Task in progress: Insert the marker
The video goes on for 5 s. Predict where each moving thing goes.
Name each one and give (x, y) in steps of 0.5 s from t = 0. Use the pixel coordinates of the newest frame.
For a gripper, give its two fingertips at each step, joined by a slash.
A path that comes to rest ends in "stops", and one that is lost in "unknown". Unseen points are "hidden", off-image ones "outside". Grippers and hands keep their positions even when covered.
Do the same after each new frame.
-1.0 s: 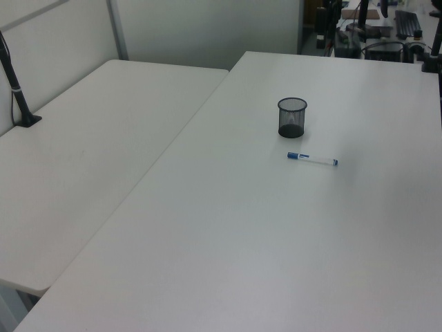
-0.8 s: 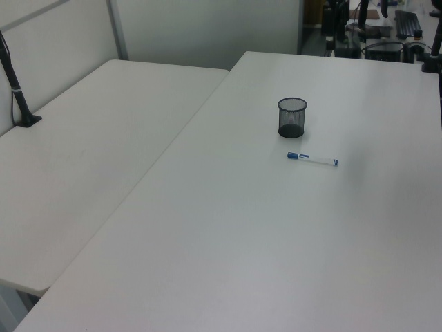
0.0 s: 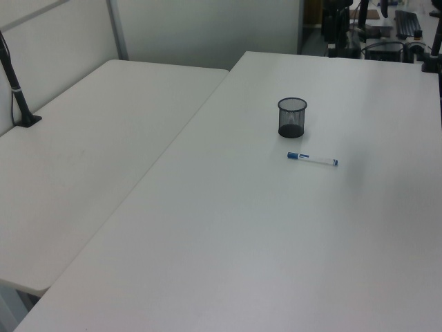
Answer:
blue and white marker: (312, 159) (312, 159) (312, 159) (312, 159) (312, 159) (312, 159) (312, 150) (313, 111) (306, 86) (297, 70) (291, 84)
gripper: (342, 48)/(333, 57) (333, 70)/(327, 81) (314, 113)/(307, 126) (310, 132)/(303, 145) (310, 147)/(305, 160) (308, 156)/(306, 162) (308, 156)/(307, 159) (309, 110)/(308, 113) (304, 73)/(301, 75) (294, 71)/(290, 73) (289, 83)/(286, 84)

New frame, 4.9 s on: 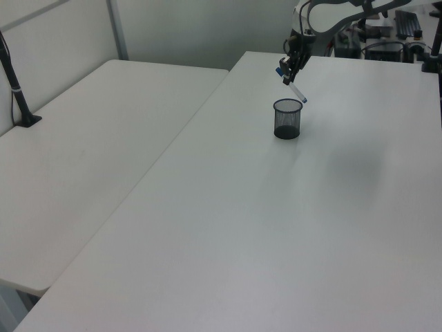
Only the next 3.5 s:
blue and white marker: (291, 85) (291, 81) (294, 78) (284, 88) (278, 100) (284, 111) stops
gripper: (289, 83)/(286, 84) (289, 78)/(286, 80) (292, 75)/(289, 77) (282, 86)/(279, 87) (277, 95)/(272, 97) (285, 93)/(273, 98) (324, 56)/(306, 63) (330, 50)/(315, 60)

